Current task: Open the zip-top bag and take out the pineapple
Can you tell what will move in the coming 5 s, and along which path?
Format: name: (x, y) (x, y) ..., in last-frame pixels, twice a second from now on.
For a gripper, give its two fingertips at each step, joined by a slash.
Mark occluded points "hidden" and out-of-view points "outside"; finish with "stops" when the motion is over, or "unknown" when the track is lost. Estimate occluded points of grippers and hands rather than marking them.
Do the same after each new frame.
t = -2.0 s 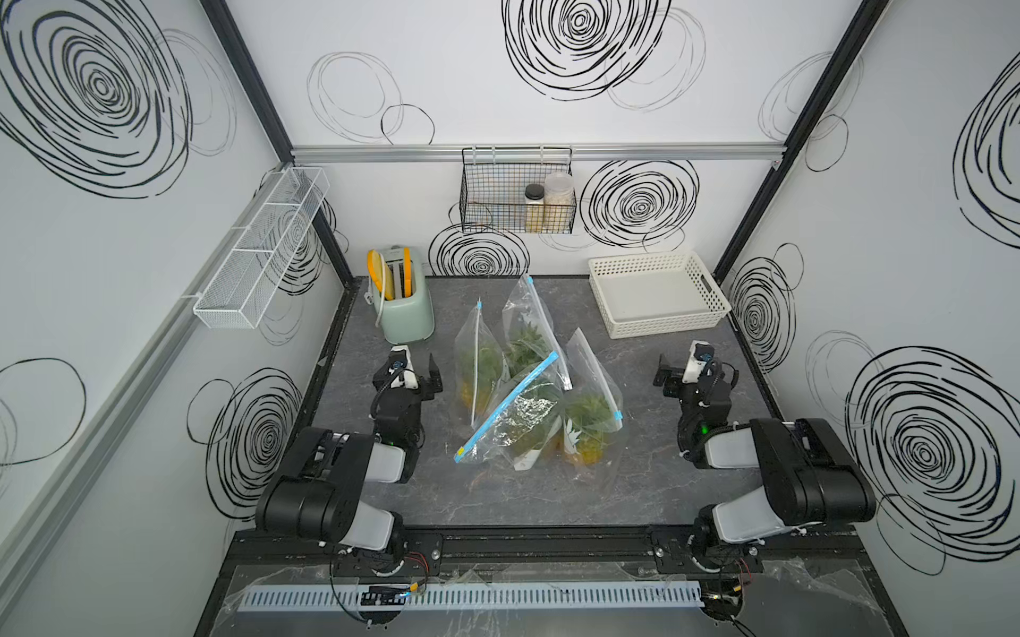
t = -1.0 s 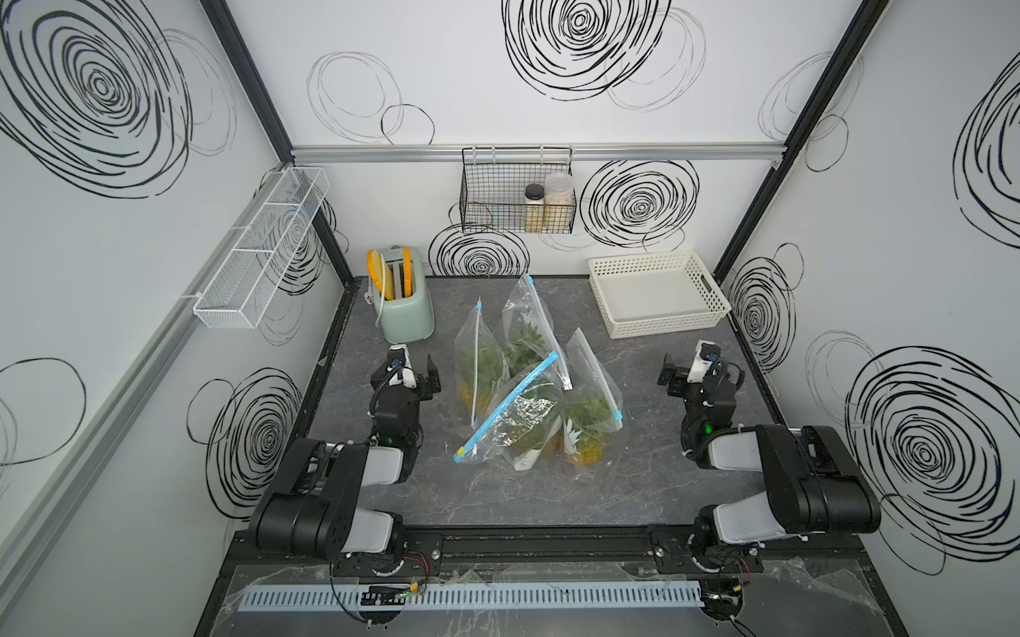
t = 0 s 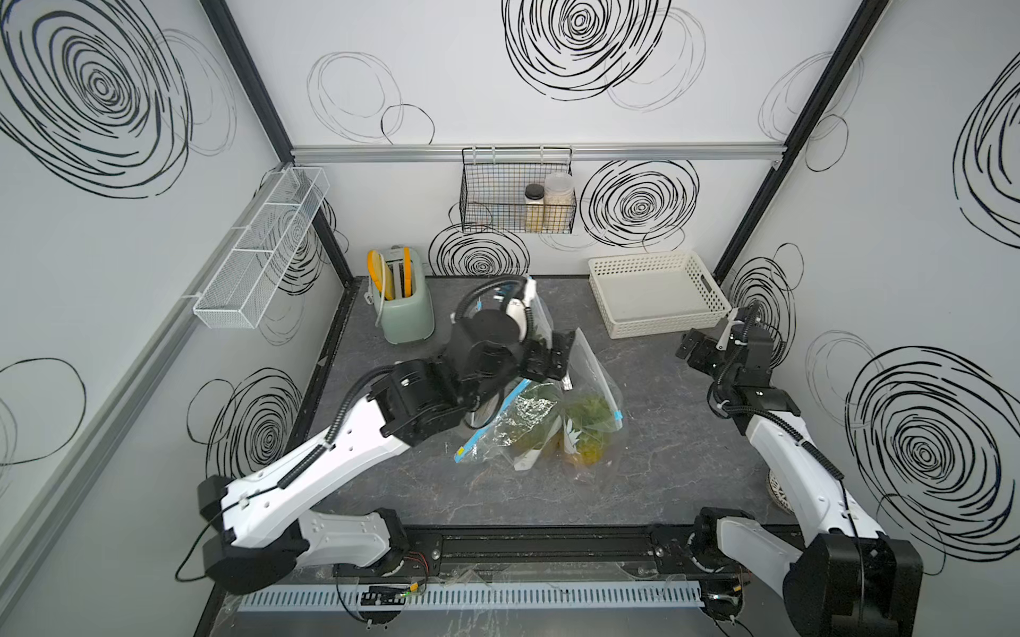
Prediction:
robot's left gripper: (522, 323)/(570, 334) (613, 350)/(666, 373) (589, 378)/(635, 400) (600, 390)/(608, 394) (623, 394)/(625, 396) (621, 389)/(622, 391) (605, 356)/(613, 370) (561, 364)/(583, 391) (538, 413)/(555, 432) (551, 404)/(567, 421) (554, 404)/(567, 418)
robot's right gripper: (685, 334)/(723, 352) (678, 355)/(717, 370) (672, 360)/(710, 375) (671, 361)/(708, 376) (666, 364)/(702, 380) (662, 362)/(696, 378) (654, 354)/(690, 362) (641, 343)/(681, 341) (619, 344)/(647, 332) (597, 358)/(621, 341) (594, 360)/(619, 342)

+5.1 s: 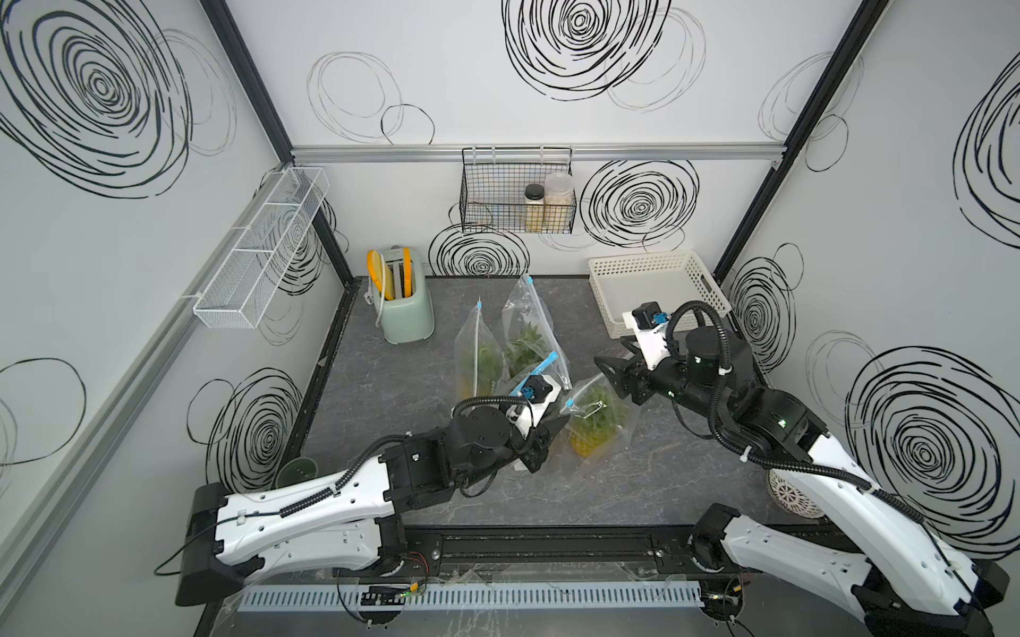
robot's left gripper: (556, 405)/(568, 417) (560, 402)/(561, 403) (561, 394)/(562, 395) (559, 394)/(559, 395) (558, 394)/(558, 395) (554, 397)/(555, 398) (552, 394)/(553, 395) (555, 399)/(556, 400) (553, 394)/(554, 396) stops
robot's right gripper: (594, 360)/(619, 342) (586, 370)/(610, 349) (567, 399)/(585, 367) (559, 396)/(574, 365) (564, 393)/(574, 366) (559, 397)/(564, 374) (560, 399)/(563, 376) (557, 402)/(560, 379) (556, 399)/(557, 384) (556, 395)/(556, 389) (557, 391)/(558, 385)

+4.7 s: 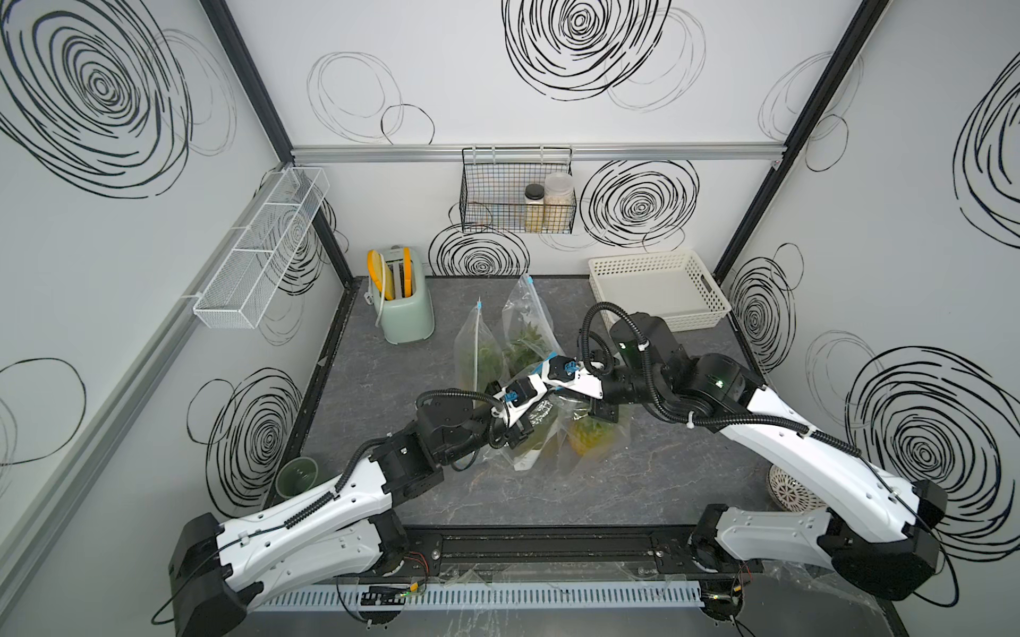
robot's left gripper: (551, 390)/(552, 391) (548, 387)/(549, 388) (544, 386)/(545, 387) (531, 378)/(532, 379) (527, 376)/(528, 377) (522, 374)/(523, 376) (517, 371)/(518, 372) (515, 373)/(516, 374) (513, 373)/(515, 374) (512, 370)/(536, 395) (595, 337)/(618, 377)
robot's right gripper: (556, 393)/(557, 388) (560, 388)/(561, 383) (570, 385)/(571, 380) (587, 376)/(589, 371) (616, 372)/(618, 368) (638, 367)/(640, 362) (653, 364)/(656, 360) (661, 364)/(664, 360) (670, 364)/(686, 349) (656, 357)/(678, 342) (662, 345)/(692, 333)

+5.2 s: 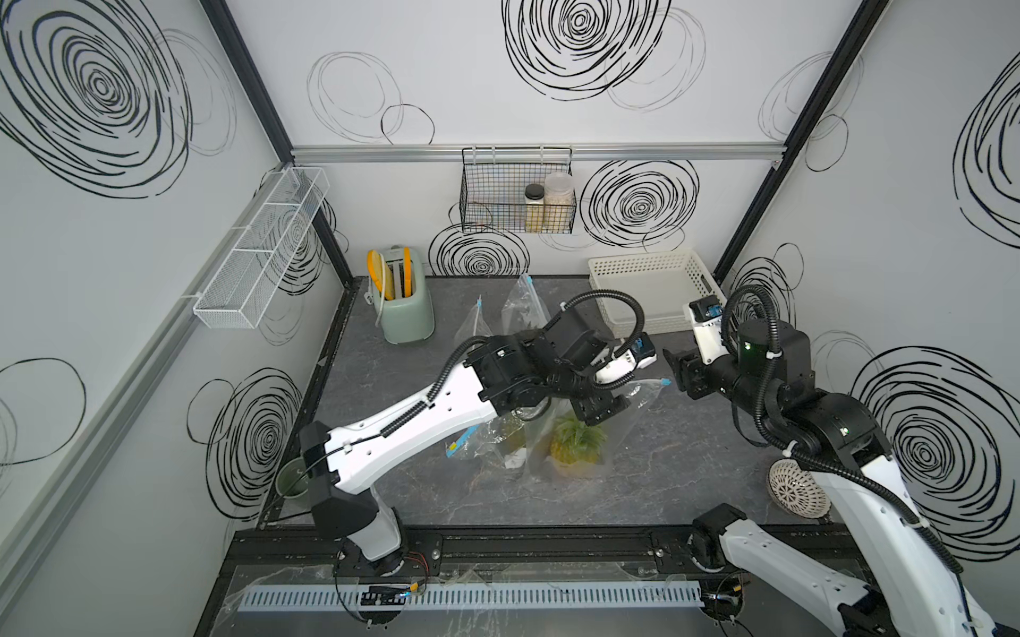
clear zip-top bag with blue slider: (586, 422) (591, 417) (598, 396) (586, 371) (590, 370) (590, 370) (590, 374) (587, 373) (589, 372) (593, 371) (598, 369)
small pineapple: (577, 435) (581, 439) (597, 426) (588, 389) (589, 390) (590, 390) (588, 393) (587, 392) (589, 391) (594, 390) (599, 389)
robot's left gripper: (609, 367)/(626, 406) (609, 395)/(609, 397) (614, 363)/(615, 364) (612, 337)/(633, 348) (565, 307)/(590, 317) (550, 308)/(569, 317) (553, 321)/(569, 329) (555, 327)/(571, 336) (560, 333)/(573, 340) (589, 338)/(601, 348) (603, 357)/(603, 358)
robot's right gripper: (664, 351)/(694, 339) (666, 358)/(696, 346) (677, 356)/(708, 347) (669, 357)/(699, 349) (628, 371)/(654, 365) (610, 361)/(630, 363) (601, 355)/(614, 358) (601, 360)/(604, 361) (621, 358)/(621, 358) stops

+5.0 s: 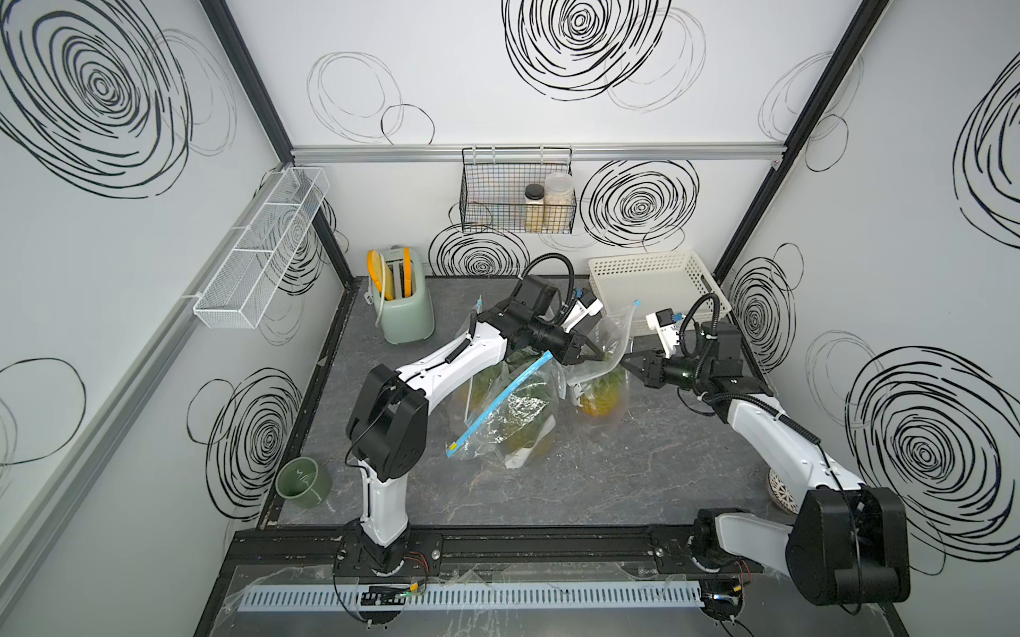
clear zip-top bag with blue slider: (598, 369) (600, 370) (602, 371) (604, 373) (610, 374) (610, 374) (611, 371) (612, 371) (612, 374) (606, 389) (605, 394)
pineapple bag with blue zip strip: (510, 414) (510, 415) (511, 417) (512, 419) (513, 422) (513, 424) (512, 424) (512, 425) (510, 428) (512, 436) (512, 437)
robot's left gripper: (603, 357)/(603, 358) (566, 341)/(566, 342) (569, 340)/(569, 341) (588, 352)/(589, 352) (595, 360)/(596, 360) (593, 359)/(593, 359) (592, 357)/(592, 357) (596, 358)/(596, 359) (595, 362)/(595, 362) (602, 376)/(603, 376) (609, 382)/(610, 383)
robot's right gripper: (616, 360)/(617, 360) (640, 366)/(640, 366) (641, 366)/(641, 366) (629, 354)/(637, 352) (602, 330)/(612, 326) (605, 346)/(616, 344) (604, 362)/(616, 361) (610, 361)/(626, 359) (620, 356)/(643, 355) (624, 360)/(647, 359) (614, 361)/(629, 362)

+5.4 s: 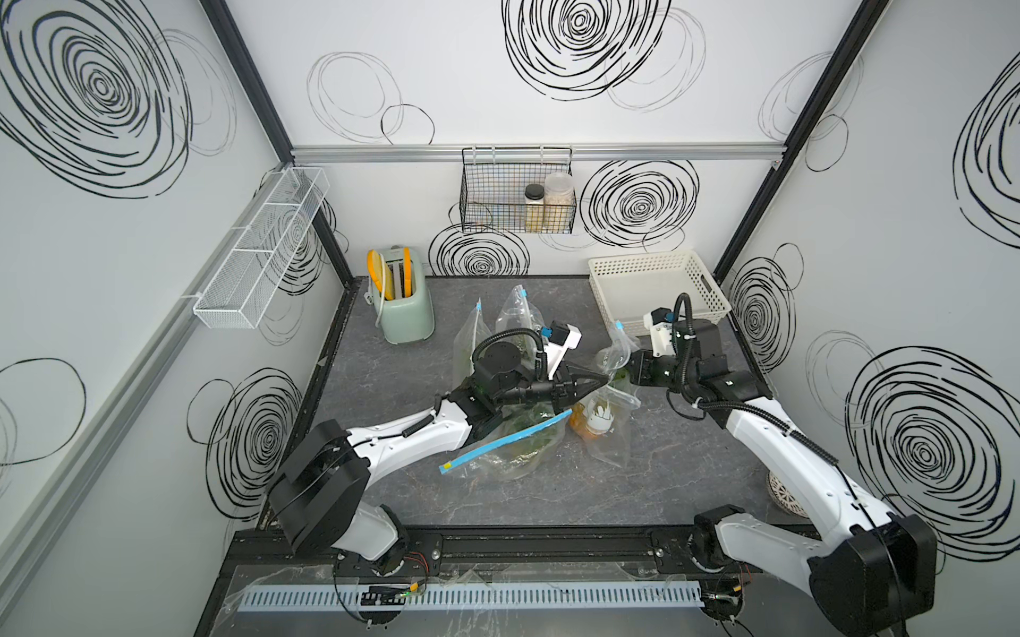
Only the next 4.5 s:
clear zip-top bag with blue slider: (604, 397) (614, 377) (624, 357) (634, 338) (634, 331) (639, 322) (641, 325) (642, 319) (638, 314) (634, 312)
small pineapple: (606, 400) (613, 381) (620, 361) (628, 342) (628, 341) (634, 325) (636, 323) (636, 316) (632, 312) (628, 312)
pineapple bag with blue zip strip: (512, 438) (513, 432) (515, 426) stops
robot's left gripper: (607, 381)/(608, 381) (593, 352)/(604, 367) (572, 341)/(582, 351) (579, 347)/(581, 350) (592, 338)/(590, 337) (592, 340)/(590, 339) (600, 352)/(598, 349) (598, 347)/(598, 347) (591, 340)/(592, 340) (577, 346)/(578, 346)
robot's right gripper: (622, 360)/(624, 360) (638, 339)/(639, 339) (649, 327)/(651, 327) (659, 304)/(660, 303) (658, 294)/(659, 294) (660, 279)/(661, 279) (659, 276)/(660, 275) (662, 271)/(663, 271) stops

